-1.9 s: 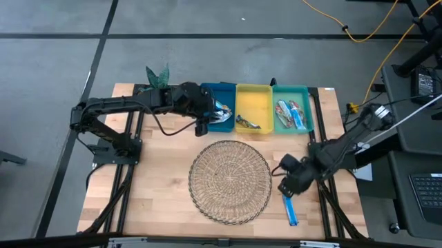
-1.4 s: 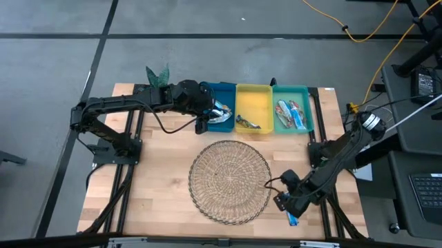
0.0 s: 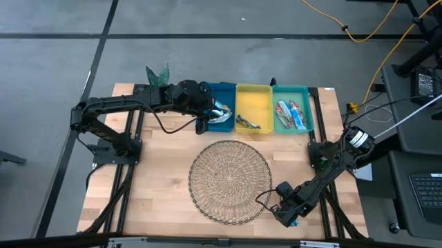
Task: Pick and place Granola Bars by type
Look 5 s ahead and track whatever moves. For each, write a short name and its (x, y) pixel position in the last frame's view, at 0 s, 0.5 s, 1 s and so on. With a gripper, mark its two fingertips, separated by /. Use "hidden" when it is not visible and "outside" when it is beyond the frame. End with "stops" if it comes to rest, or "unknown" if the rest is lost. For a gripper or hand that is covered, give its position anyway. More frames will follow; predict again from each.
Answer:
blue-wrapped granola bar: (289, 209) (289, 196) (282, 169) (268, 142) (257, 125) (242, 118) (229, 117) (223, 115) (223, 114) (224, 111) (225, 108)
robot's left gripper: (218, 110)/(219, 116) (218, 109)/(219, 116) (222, 110)/(223, 117) (227, 119)/(226, 126) (230, 115)/(229, 127) (232, 114)/(230, 130) (232, 115)/(231, 130) (231, 119)/(231, 127) (231, 122)/(231, 124) stops
robot's right gripper: (287, 208)/(291, 206) (291, 198)/(293, 197) (280, 168)/(281, 167) (266, 140)/(266, 139) (253, 121)/(253, 120) (239, 118)/(239, 117) (222, 115)/(222, 114) (219, 116)/(220, 115) (219, 118)/(220, 115) (220, 126)/(221, 115) (251, 122)/(256, 112)

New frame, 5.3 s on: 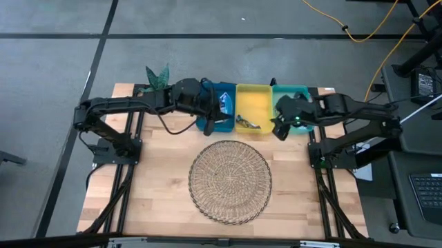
blue-wrapped granola bar: (225, 106) (241, 101) (256, 96) (257, 105) (257, 109) (261, 114) stops
robot's left gripper: (232, 115)/(232, 117) (251, 110)/(251, 111) (263, 101)/(263, 102) (258, 110)/(258, 111) (255, 110)/(257, 113) (260, 104)/(262, 110) (247, 97)/(245, 106) (189, 109)/(189, 122) (167, 120)/(162, 132) (172, 131)/(169, 142) (177, 141)/(175, 152)
robot's right gripper: (271, 121)/(277, 112) (289, 119)/(295, 111) (290, 127)/(295, 119) (294, 124)/(297, 115) (300, 124)/(302, 115) (304, 123)/(306, 113) (298, 127)/(300, 116) (294, 125)/(296, 115) stops

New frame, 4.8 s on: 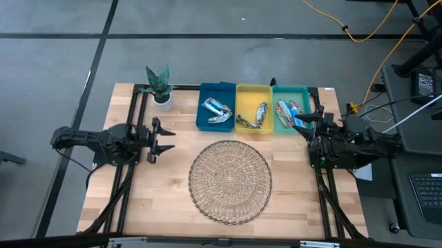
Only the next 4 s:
robot's right gripper: (292, 126)/(295, 117) (292, 125)/(295, 116) (282, 136)/(282, 133) (278, 149)/(278, 149) stops

